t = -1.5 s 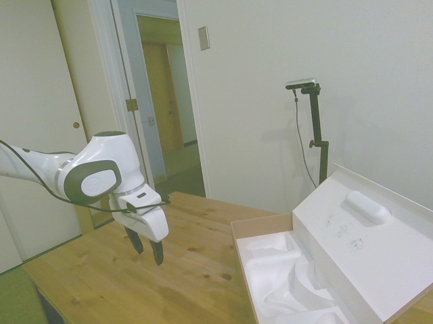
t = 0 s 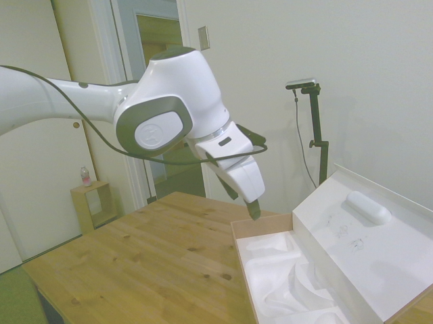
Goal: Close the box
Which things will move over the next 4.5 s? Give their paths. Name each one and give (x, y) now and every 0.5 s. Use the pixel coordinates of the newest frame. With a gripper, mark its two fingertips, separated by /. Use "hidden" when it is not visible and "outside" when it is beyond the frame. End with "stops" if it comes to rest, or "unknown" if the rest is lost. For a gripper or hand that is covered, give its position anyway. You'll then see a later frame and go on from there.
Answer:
cardboard box with hinged lid: (332, 252) (332, 252) (332, 252) (332, 252) (332, 252) (332, 252) (332, 252) (330, 251) (324, 250) (314, 251)
gripper: (254, 216)/(234, 197) (307, 211)/(284, 190) (348, 181)/(320, 163) (388, 164)/(354, 144) (416, 175)/(381, 156) outside/(401, 168) outside/(406, 183) (418, 213)/(387, 192) (353, 194)/(331, 172) (328, 193)/(308, 170)

